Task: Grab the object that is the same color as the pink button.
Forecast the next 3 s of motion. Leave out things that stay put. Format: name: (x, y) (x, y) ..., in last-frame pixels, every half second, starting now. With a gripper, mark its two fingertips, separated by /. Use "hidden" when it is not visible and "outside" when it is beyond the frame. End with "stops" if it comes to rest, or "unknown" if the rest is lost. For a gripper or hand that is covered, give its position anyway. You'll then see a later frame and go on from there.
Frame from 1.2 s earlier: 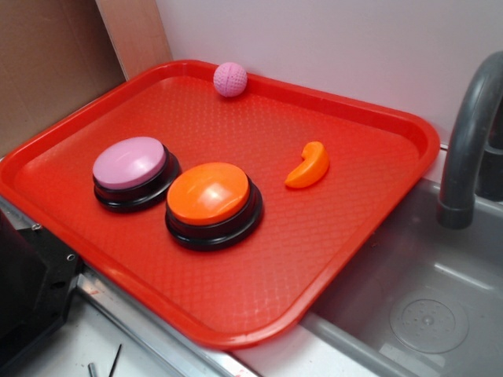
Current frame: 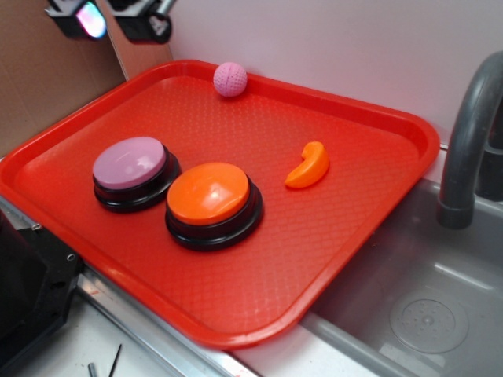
pink dimpled ball: (230, 79) (230, 79) (230, 79) (230, 80) (217, 71) (185, 31) (167, 0)
robot's right gripper: (99, 37)/(152, 37) (161, 62)/(208, 63) (194, 73)/(237, 78) (208, 76)/(241, 81) (198, 75)/(222, 78) (183, 38)/(206, 38) outside

